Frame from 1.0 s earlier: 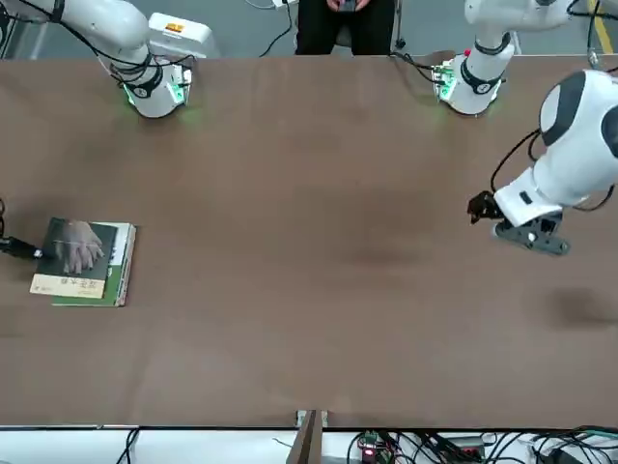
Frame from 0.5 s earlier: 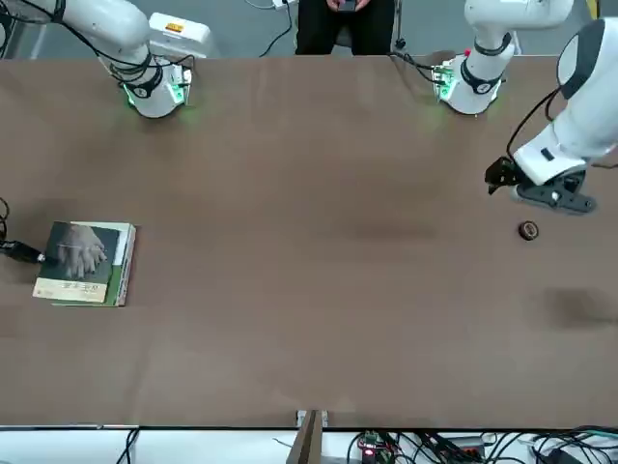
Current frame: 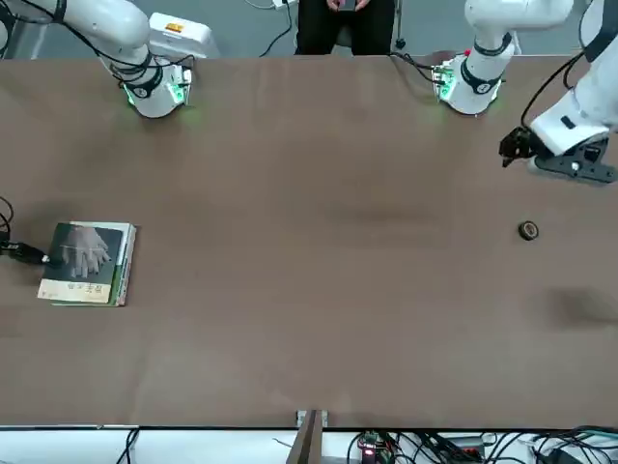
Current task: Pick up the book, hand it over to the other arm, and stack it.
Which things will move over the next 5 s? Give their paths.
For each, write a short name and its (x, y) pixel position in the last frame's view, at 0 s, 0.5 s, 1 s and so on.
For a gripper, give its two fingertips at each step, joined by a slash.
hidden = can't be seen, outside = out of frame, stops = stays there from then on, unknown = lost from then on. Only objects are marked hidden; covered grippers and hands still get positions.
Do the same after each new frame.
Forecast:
left gripper: (61, 262)/(60, 266) (61, 262)/(60, 266) (61, 262)/(60, 266) (64, 263)/(63, 267) (64, 262)/(62, 267) (55, 261)/(52, 268) (46, 259)/(42, 268) (47, 258)/(41, 266) (42, 259)/(37, 266) (36, 262)/(32, 270) (29, 269)/(26, 276)
right gripper: (504, 167)/(499, 154) (536, 169)/(534, 153) (540, 169)/(538, 154) (540, 170)/(538, 155) (539, 174)/(537, 158) stops

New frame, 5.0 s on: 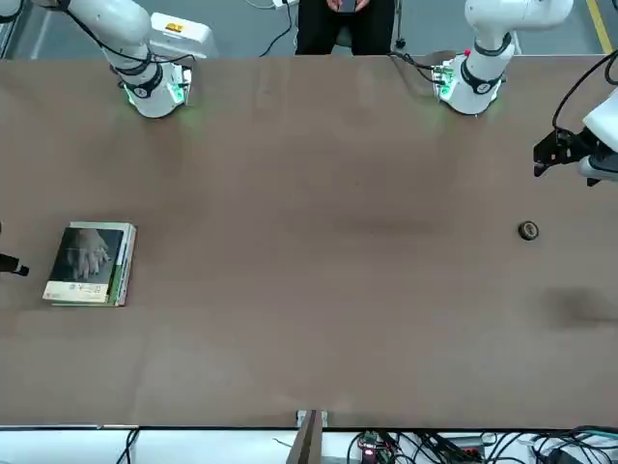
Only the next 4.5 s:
left gripper: (29, 269)/(26, 276) (22, 272)/(19, 279) (25, 276)/(22, 282) (49, 279)/(46, 287) (69, 262)/(66, 270) (74, 241)/(70, 250) (53, 218)/(49, 227) (31, 197)/(26, 207) stops

